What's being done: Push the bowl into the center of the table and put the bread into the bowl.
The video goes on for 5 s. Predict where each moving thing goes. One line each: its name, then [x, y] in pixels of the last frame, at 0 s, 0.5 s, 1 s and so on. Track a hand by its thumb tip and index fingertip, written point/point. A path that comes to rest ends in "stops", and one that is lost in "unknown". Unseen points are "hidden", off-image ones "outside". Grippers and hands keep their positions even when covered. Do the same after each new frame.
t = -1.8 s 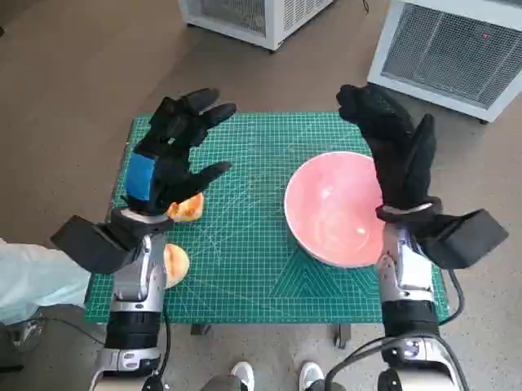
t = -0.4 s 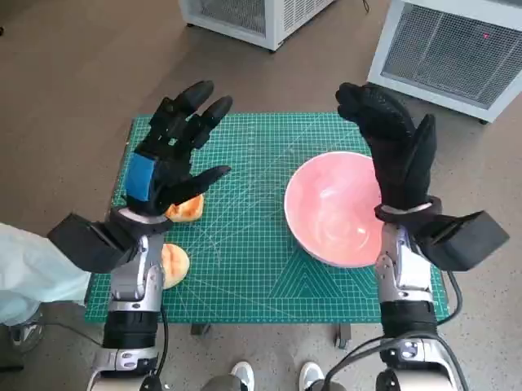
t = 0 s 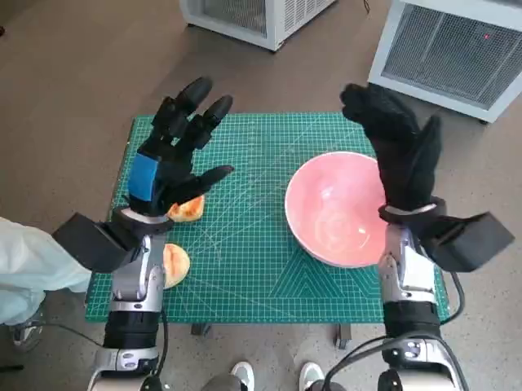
pink bowl: [348, 209] [348, 209] [348, 209] [348, 209] [348, 209] [338, 203] [316, 201] [299, 201] [286, 201] stops
left robot hand: [233, 168]/[231, 98] [231, 169]/[222, 93] [228, 176]/[219, 97] [223, 176]/[218, 96] [219, 175]/[214, 95] [210, 180]/[204, 100] [199, 186]/[190, 106] [190, 191]/[179, 111] [183, 195]/[171, 114] [187, 193]/[176, 113] [201, 187]/[191, 107]
right robot hand: [436, 116]/[348, 86] [494, 129]/[413, 94] [520, 150]/[461, 120] [497, 166]/[451, 147] [464, 175]/[430, 165] [437, 166]/[402, 158] [417, 157]/[381, 148] [399, 151]/[363, 144] [386, 146]/[350, 141] [398, 131]/[360, 124] [418, 110]/[365, 92]

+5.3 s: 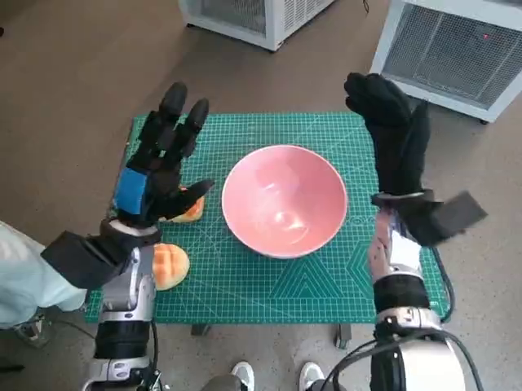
oblong bread loaf: [175, 204] [175, 204] [175, 204] [175, 204] [175, 204] [175, 204] [175, 204] [174, 200] [174, 191] [184, 156] [222, 142]
left robot hand: [213, 182]/[206, 100] [193, 186]/[187, 101] [174, 191]/[168, 101] [154, 195]/[149, 102] [160, 218]/[166, 147] [172, 217]/[185, 162] [179, 220]/[193, 172] [180, 218]/[195, 176] [181, 211]/[197, 173] [187, 181]/[208, 135] [223, 167]/[248, 115]
right robot hand: [425, 101]/[352, 75] [422, 105]/[345, 77] [419, 110]/[338, 80] [417, 114]/[331, 82] [420, 116]/[334, 84] [423, 116]/[338, 84] [423, 116]/[338, 85] [426, 115]/[340, 83] [429, 114]/[342, 82] stops

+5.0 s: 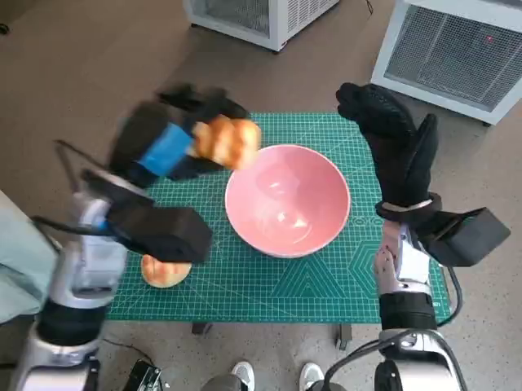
oblong bread loaf: [222, 142] [271, 175] [284, 200] [288, 203] [291, 201] [291, 207] stops
left robot hand: [223, 167]/[248, 115] [265, 196]/[299, 156] [275, 213]/[314, 167] [240, 222]/[277, 164] [196, 229]/[228, 158] [155, 252]/[187, 177] [147, 279]/[181, 205] [153, 287]/[187, 224] [161, 288]/[190, 232] [167, 287]/[193, 236] [166, 280]/[191, 238]
right robot hand: [431, 115]/[344, 85] [436, 120]/[349, 89] [438, 124]/[351, 93] [439, 125]/[352, 94] [439, 125]/[353, 94] [433, 125]/[348, 95] [428, 124]/[343, 95] stops

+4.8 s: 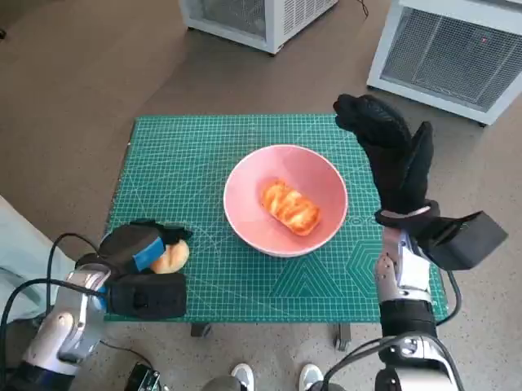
round bread bun: [165, 256] [163, 259] [164, 238] [183, 184] [229, 165] [267, 161] [278, 179] [269, 203] [272, 221] stops
left robot hand: [166, 279]/[192, 235] [166, 281]/[189, 245] [165, 261]/[191, 225] [177, 212]/[213, 169] [221, 192]/[260, 153] [259, 185]/[296, 153] [271, 196]/[310, 156] [263, 208]/[311, 140] [254, 206]/[291, 107] [243, 175]/[232, 75] [237, 155]/[196, 63]
right robot hand: [427, 122]/[341, 96] [428, 122]/[343, 96] [428, 123]/[342, 97] [428, 123]/[343, 98] [431, 125]/[346, 99] [437, 127]/[351, 100] [442, 130]/[357, 101] [446, 131]/[360, 100] [450, 130]/[363, 98] [447, 121]/[360, 90] [444, 116]/[356, 84]

